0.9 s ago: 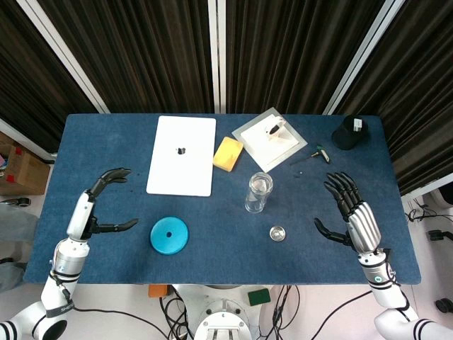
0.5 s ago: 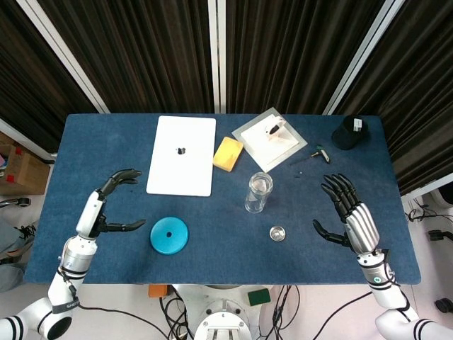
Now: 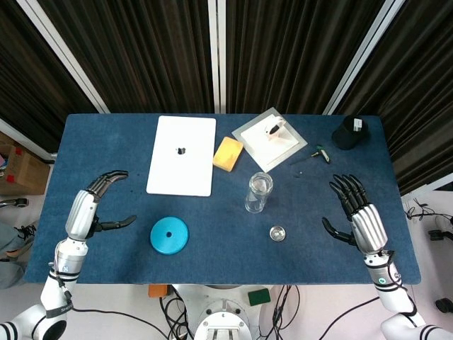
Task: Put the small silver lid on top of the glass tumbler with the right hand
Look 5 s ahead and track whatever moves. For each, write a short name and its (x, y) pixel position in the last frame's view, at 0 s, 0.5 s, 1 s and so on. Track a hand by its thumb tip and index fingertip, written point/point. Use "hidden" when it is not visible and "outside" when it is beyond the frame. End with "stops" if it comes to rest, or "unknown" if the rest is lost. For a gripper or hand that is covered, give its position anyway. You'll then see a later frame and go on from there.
small silver lid: (277, 234) (277, 234) (277, 234) (277, 234) (277, 234) (279, 235) (281, 236) (286, 232) (301, 211) (292, 190) (271, 182)
left robot hand: (136, 217)/(128, 176) (114, 230)/(108, 191) (109, 233)/(104, 195) (109, 233)/(104, 196) stops
right robot hand: (323, 218)/(330, 183) (318, 234)/(312, 209) (300, 238)/(292, 220) (287, 237)/(281, 224) (283, 237)/(277, 227) (282, 237)/(278, 230) (283, 237)/(280, 232) (288, 233)/(286, 228) (304, 214)/(303, 208) (296, 193)/(294, 186) (273, 184)/(270, 177)

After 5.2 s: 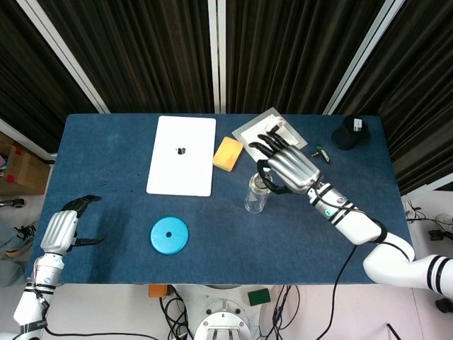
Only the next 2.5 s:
right robot hand: (265, 182)/(262, 175) (263, 183)/(260, 176) (264, 183)/(261, 176) (265, 183)/(261, 177) (266, 183)/(260, 177) (288, 177)/(276, 153)

